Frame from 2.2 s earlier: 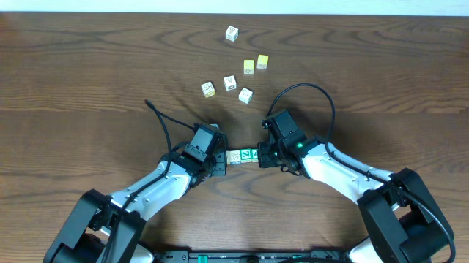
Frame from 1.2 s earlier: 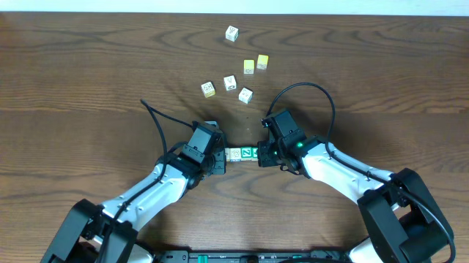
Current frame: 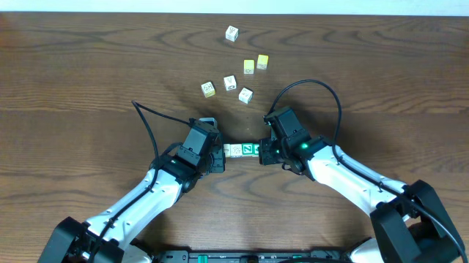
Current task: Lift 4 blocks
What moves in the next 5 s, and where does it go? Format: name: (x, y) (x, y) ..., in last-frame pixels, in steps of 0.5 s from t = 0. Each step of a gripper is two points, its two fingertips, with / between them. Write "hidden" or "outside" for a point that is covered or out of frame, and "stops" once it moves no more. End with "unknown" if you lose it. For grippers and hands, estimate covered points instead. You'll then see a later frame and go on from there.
robot's right gripper: (263, 149)/(263, 149) (263, 148)/(263, 148) (263, 148)/(263, 148) (263, 148)/(263, 148) (264, 146)/(264, 146) (264, 145)/(264, 145) (264, 144)/(264, 144) (264, 143)/(264, 143) (265, 142)/(265, 142) stops

